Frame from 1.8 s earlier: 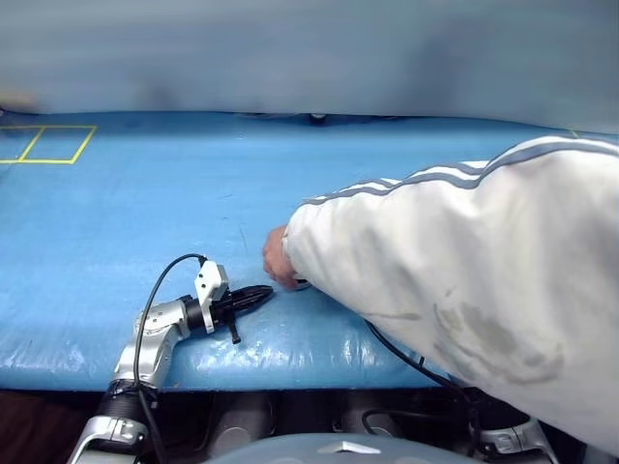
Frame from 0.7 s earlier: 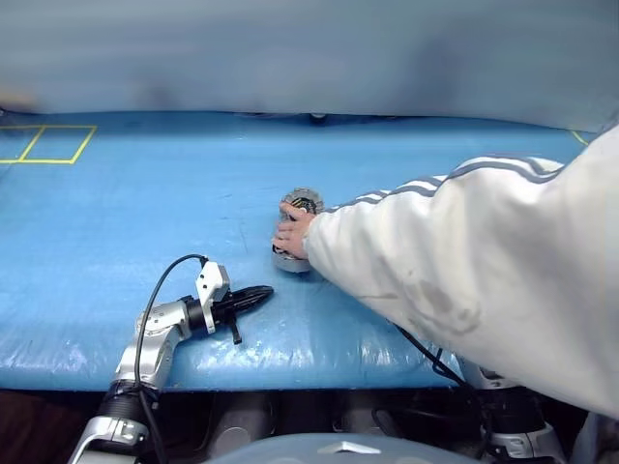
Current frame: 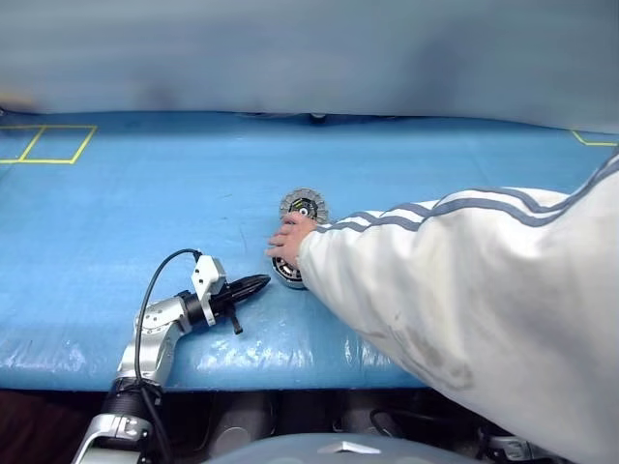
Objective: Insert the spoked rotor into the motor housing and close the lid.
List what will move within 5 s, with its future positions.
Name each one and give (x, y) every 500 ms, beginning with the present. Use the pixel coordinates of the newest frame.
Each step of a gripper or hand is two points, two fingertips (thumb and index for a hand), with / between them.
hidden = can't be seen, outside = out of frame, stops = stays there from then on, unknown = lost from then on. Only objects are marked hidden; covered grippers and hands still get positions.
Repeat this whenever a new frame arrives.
round silver motor lid: (304, 211) (305, 211) (305, 211) (305, 211) (301, 211) (294, 214) (285, 231) (286, 249) (285, 254) stops
left gripper: (269, 276)/(271, 278) (250, 238)/(252, 241) (254, 210)/(257, 212) (249, 227)/(251, 229) (258, 253)/(260, 256) (267, 270)/(269, 273) (267, 273)/(269, 276) stops
right gripper: outside (341, 247)/(347, 243) (342, 252)/(349, 247) (359, 234)/(366, 230) (341, 215)/(347, 211) (307, 201)/(311, 196) (279, 217)/(283, 211) (285, 250)/(289, 243) (288, 251)/(297, 240) (278, 257)/(297, 236) (275, 262)/(297, 236)
human hand: (284, 218)/(274, 233) (392, 163)/(375, 161) outside outside outside outside outside outside outside outside outside

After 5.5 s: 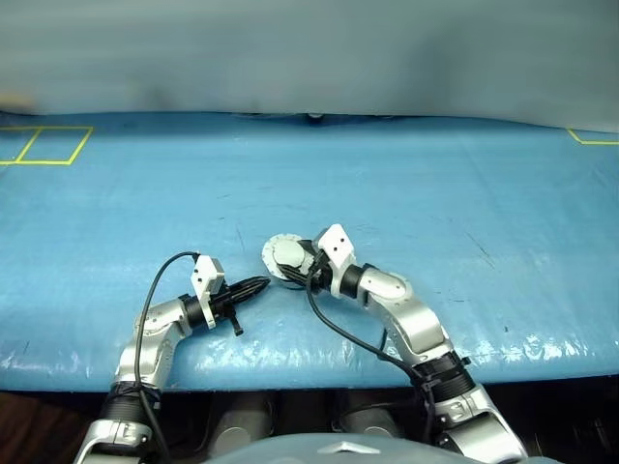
round silver motor lid: (288, 257) (295, 258) (296, 259) (297, 259) (298, 260) (298, 260) (299, 260) (300, 260) stops
left gripper: (269, 278)/(271, 281) (269, 279)/(271, 282) (269, 280)/(271, 283) (269, 280)/(270, 283) (269, 280)/(271, 283) (270, 281)/(272, 284) (277, 271)/(279, 274) (282, 262)/(284, 265) stops
right gripper: (278, 265)/(297, 241) (286, 268)/(302, 242) (288, 269)/(303, 242) (288, 269)/(304, 241) (289, 269)/(304, 242) (289, 269)/(304, 243) (289, 269)/(305, 243) (290, 269)/(307, 243) (291, 275)/(312, 246) (307, 267)/(320, 261) (317, 262)/(323, 274)

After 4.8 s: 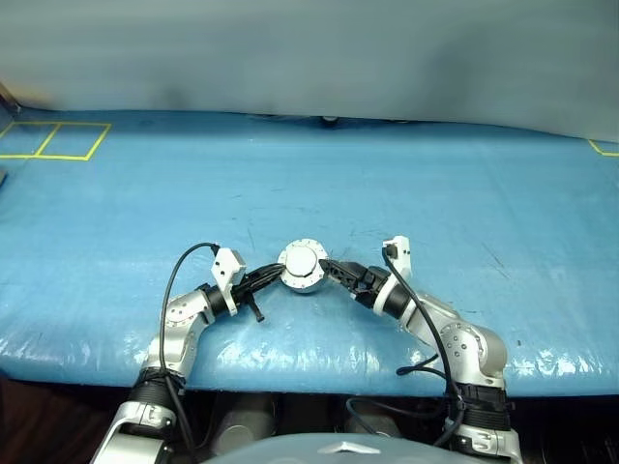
round motor housing with spoked rotor: (304, 268) (303, 268) (302, 267) (330, 240) (316, 223) (292, 240) (288, 241) (285, 243) (270, 235) (245, 216) (239, 215)
round silver motor lid: (303, 263) (302, 263) (301, 262) (329, 234) (315, 219) (291, 238) (288, 239) (284, 241) (269, 232) (245, 212) (238, 211)
left gripper: (284, 264)/(286, 267) (283, 263)/(285, 266) (280, 260)/(283, 263) (285, 259)/(293, 264) (292, 246)/(295, 252) (303, 240)/(303, 251) (297, 236)/(296, 248) (291, 232)/(289, 245) (273, 220)/(271, 234) (247, 200)/(244, 216) (236, 195)/(231, 213)
right gripper: (319, 260)/(325, 273) (315, 264)/(320, 274) (316, 263)/(321, 274) (349, 235)/(350, 249) (337, 221)/(338, 237) (312, 238)/(316, 251) (317, 233)/(320, 247) (321, 227)/(324, 242) (331, 221)/(334, 235) (337, 225)/(340, 236) (339, 226)/(342, 238)

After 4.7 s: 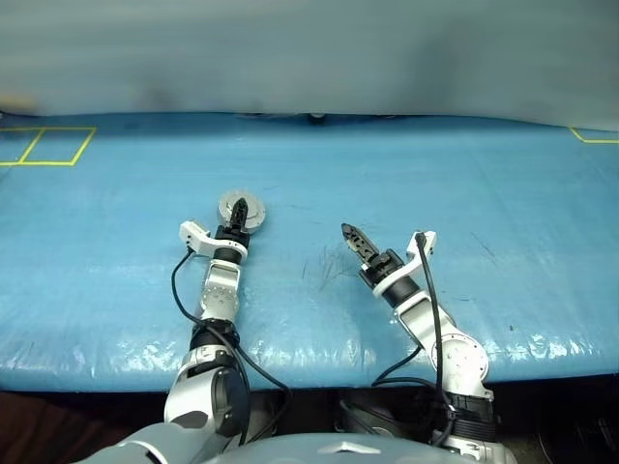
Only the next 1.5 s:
left gripper: (243, 197)/(240, 214) (231, 193)/(225, 213) (205, 194)/(187, 213) (286, 210)/(257, 197)
right gripper: (342, 223)/(345, 235) (337, 228)/(339, 241) (331, 238)/(335, 249) (361, 230)/(389, 226)

